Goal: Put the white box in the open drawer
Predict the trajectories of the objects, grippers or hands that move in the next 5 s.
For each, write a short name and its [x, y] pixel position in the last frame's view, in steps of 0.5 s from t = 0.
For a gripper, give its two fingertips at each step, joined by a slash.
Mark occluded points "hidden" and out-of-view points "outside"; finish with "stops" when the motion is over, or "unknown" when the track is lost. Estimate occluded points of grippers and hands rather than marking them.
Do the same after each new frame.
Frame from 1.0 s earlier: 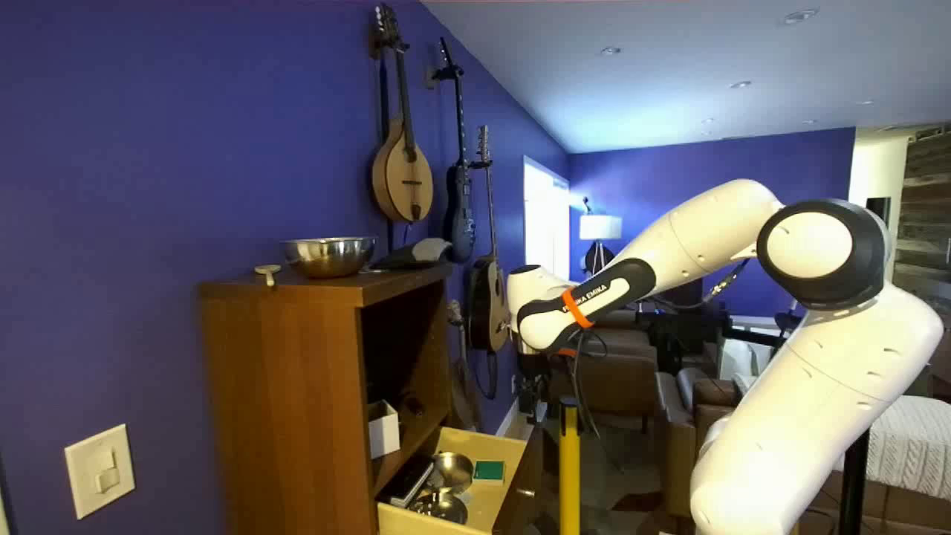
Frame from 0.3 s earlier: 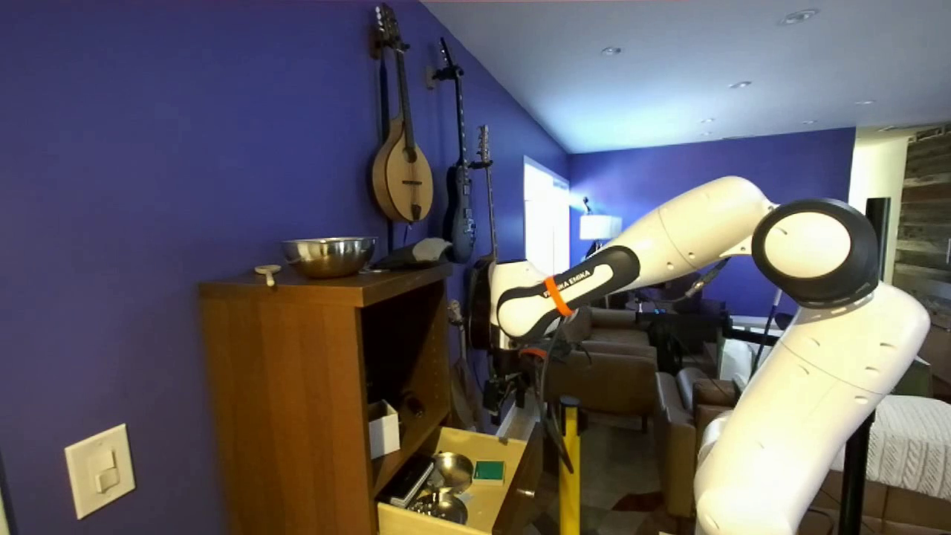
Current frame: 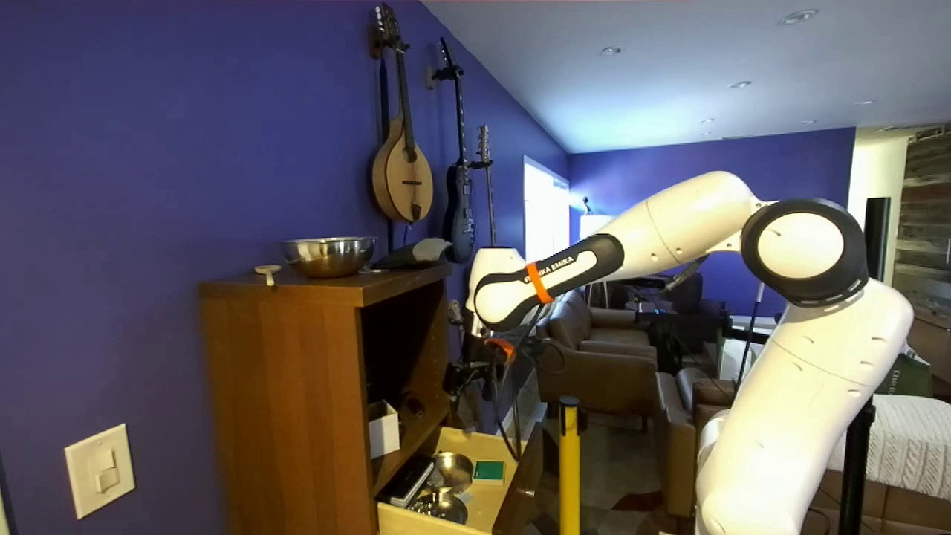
white box: [370, 432] [370, 432] [370, 432] [370, 432] [370, 432] [371, 431] [377, 422] [390, 412] [414, 424] [443, 439] [465, 454]
gripper: [485, 399]/[455, 407] [465, 393]/[432, 388] [462, 397]/[429, 388] [434, 403]/[400, 393] [422, 408]/[388, 399] [410, 419]/[389, 416] [404, 412]/[399, 412] [421, 398]/[417, 397] [445, 399]/[441, 398] [482, 436]/[477, 435] [507, 450]/[501, 448]

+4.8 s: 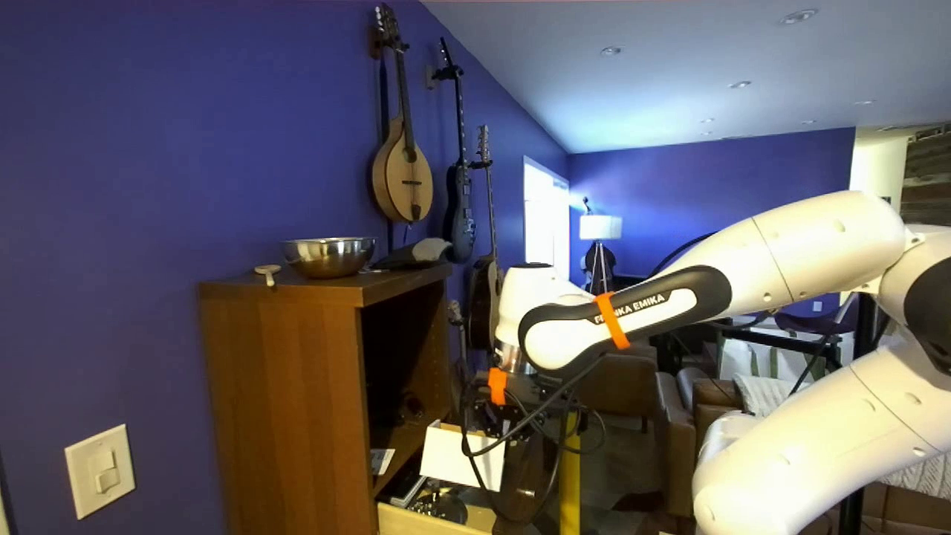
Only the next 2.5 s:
white box: [464, 453] [466, 456] [450, 471] [446, 489] [451, 500] [451, 509]
gripper: [503, 450]/[498, 449] [505, 454]/[499, 453] [483, 467]/[478, 466] [475, 486]/[470, 486] [482, 494]/[476, 494] [490, 502]/[470, 502]

